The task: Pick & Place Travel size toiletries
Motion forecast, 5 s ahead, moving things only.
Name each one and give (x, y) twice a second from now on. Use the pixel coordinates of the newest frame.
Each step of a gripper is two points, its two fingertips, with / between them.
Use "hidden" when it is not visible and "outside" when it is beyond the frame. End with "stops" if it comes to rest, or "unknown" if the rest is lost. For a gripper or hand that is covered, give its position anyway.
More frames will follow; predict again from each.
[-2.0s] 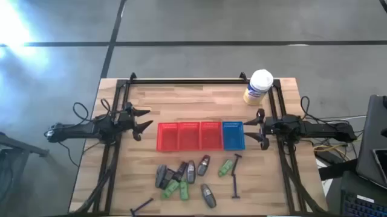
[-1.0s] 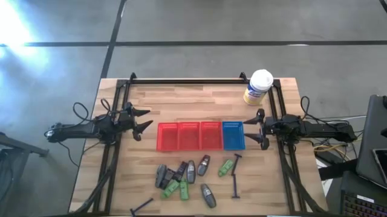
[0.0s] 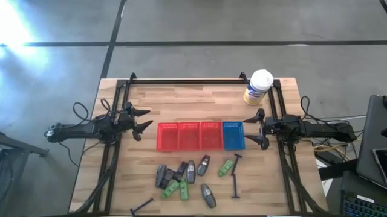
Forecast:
robot's right gripper: (244, 136)/(242, 122) (244, 135)/(243, 123) (244, 134)/(243, 124) (244, 133)/(243, 125) (244, 134)/(243, 124) (244, 135)/(243, 123) (243, 125)/(245, 113) (245, 116)/(244, 116) (251, 120)/(244, 122) (242, 149)/(243, 154) (249, 176)/(259, 175)

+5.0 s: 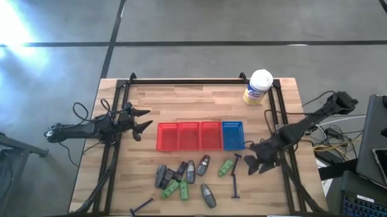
dark blue razor: (235, 187) (235, 187) (235, 187) (235, 187) (235, 187) (235, 189) (222, 158) (212, 133) (211, 136) (207, 139) (207, 139)
robot's right gripper: (249, 176)/(259, 175) (246, 180)/(255, 175) (242, 183)/(250, 178) (230, 190)/(240, 187) (233, 188)/(239, 186) (234, 190)/(235, 190) (213, 155)/(214, 155) (209, 135)/(210, 134) (208, 137)/(211, 137) (208, 139)/(215, 138) (227, 163)/(237, 163)

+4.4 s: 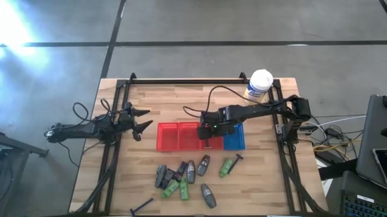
robot's right gripper: (207, 138)/(213, 137) (225, 159)/(235, 159) (234, 164)/(242, 166) (236, 163)/(242, 165) (232, 164)/(240, 166) (230, 170)/(239, 172) (230, 169)/(238, 169) (231, 168)/(235, 167) (233, 176)/(234, 176) (211, 165)/(212, 165) (208, 135)/(209, 135)

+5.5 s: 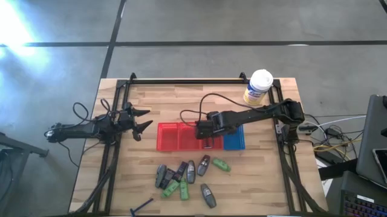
robot's right gripper: (209, 133)/(211, 132) (208, 133)/(214, 132) (206, 159)/(215, 156) (203, 187)/(214, 182) (215, 179)/(228, 176) (213, 173)/(225, 171) (215, 169)/(229, 165) (213, 166)/(225, 163) (214, 167)/(226, 164) (214, 168)/(225, 165) (214, 169)/(220, 168)

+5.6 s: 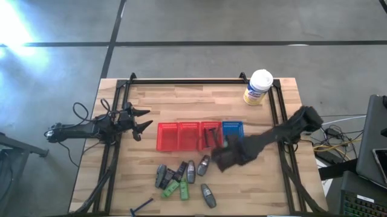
small green bottle: (227, 149) (233, 139) (235, 137) (235, 139) (235, 139) hidden hidden hidden hidden hidden hidden
robot's left gripper: (150, 112)/(153, 121) (150, 112)/(153, 121) (150, 112)/(153, 121) (151, 115)/(150, 116) (143, 123)/(146, 127) (138, 153)/(138, 163) (134, 187)/(135, 199) (140, 203)/(142, 215) (140, 210)/outside (140, 203)/(142, 214) (140, 203)/(142, 212)
robot's right gripper: (225, 152)/(229, 152) (228, 136)/(233, 135) (229, 136)/(238, 134) (220, 130)/(232, 127) (218, 134)/(231, 133) (220, 145)/(232, 142) (221, 149)/(232, 141) stops

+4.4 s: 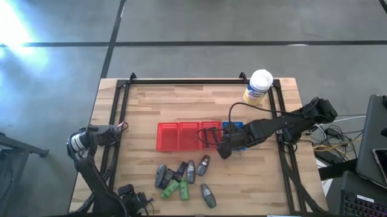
dark blue razor: (141, 207) (141, 204) (141, 200) (144, 193) (159, 175) (174, 157) (180, 149) (179, 147) (178, 145) (180, 142) (183, 136)
robot's left gripper: (139, 204)/(142, 216) (140, 203)/(142, 213) (141, 207)/(141, 208) (145, 190)/(145, 192) (163, 152)/(163, 153) (176, 144)/(177, 145) (179, 144)/(179, 145) (180, 145)/(181, 146) (182, 140)/(182, 142) (182, 138)/(182, 139) (181, 131)/(183, 135)
robot's right gripper: (221, 148)/(232, 139) (221, 148)/(232, 139) (221, 148)/(231, 139) (211, 155)/(218, 146) (193, 153)/(196, 144) (182, 150)/(186, 141) (177, 145)/(181, 136) (176, 142)/(179, 136) (178, 141)/(180, 137) (179, 134)/(180, 133) (183, 129)/(183, 129)

